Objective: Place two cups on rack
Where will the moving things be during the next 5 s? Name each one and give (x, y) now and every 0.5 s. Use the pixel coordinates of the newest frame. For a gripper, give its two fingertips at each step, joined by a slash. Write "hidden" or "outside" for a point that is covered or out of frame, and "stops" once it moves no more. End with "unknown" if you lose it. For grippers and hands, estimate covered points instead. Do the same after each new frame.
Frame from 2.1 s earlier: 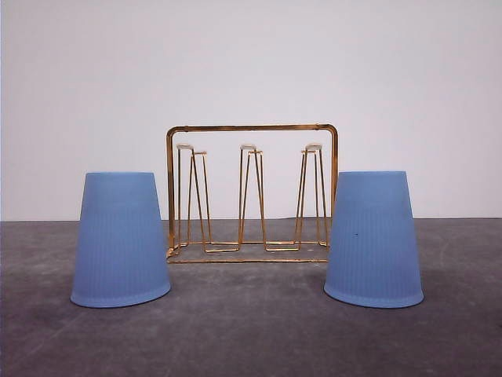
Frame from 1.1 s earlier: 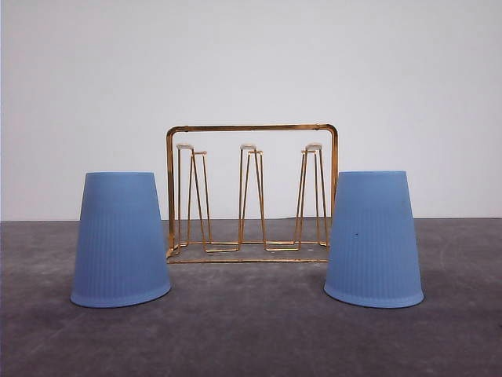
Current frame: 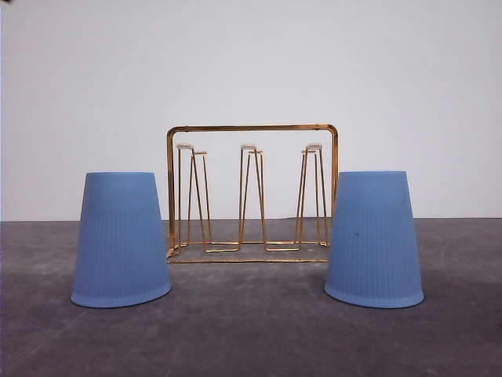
blue ribbed cup: (120, 240) (120, 240) (120, 240) (127, 225) (137, 162) (148, 66) (169, 105) (178, 184) stops
robot's left gripper: outside (96, 141)/(133, 118) (137, 243)/(177, 235) (142, 244)/(171, 240) (152, 177)/(176, 170) (149, 61)/(174, 51) (173, 114)/(197, 107) (182, 197)/(214, 191) (165, 172)/(204, 164) (136, 124)/(171, 108) (13, 156)/(57, 134)
robot's right gripper: outside outside outside outside outside outside outside outside outside outside (492, 47)/outside

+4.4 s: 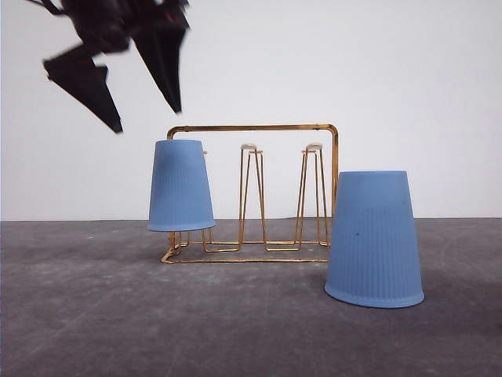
blue ribbed cup: (373, 240) (373, 240) (373, 240) (372, 239) (378, 190) (354, 102) (330, 91) (321, 134) (312, 177) (308, 185) (308, 185)
robot's left gripper: (142, 136)/(179, 121) (53, 134)/(93, 113) outside/(12, 146) outside/(22, 138) stops
robot's right gripper: outside outside (412, 139)/(453, 158) (338, 214)/(381, 225) (351, 226)/(377, 234) (324, 64)/(347, 74) (292, 115)/(313, 120) (283, 190)/(317, 194) (312, 137)/(357, 146) (361, 97)/(407, 112) (454, 100)/outside

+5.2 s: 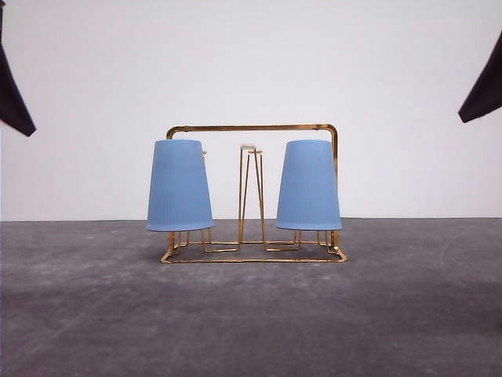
robot's left gripper: outside/(18, 139) outside outside outside outside stops
robot's right gripper: (481, 114)/outside outside outside outside outside outside outside outside stops

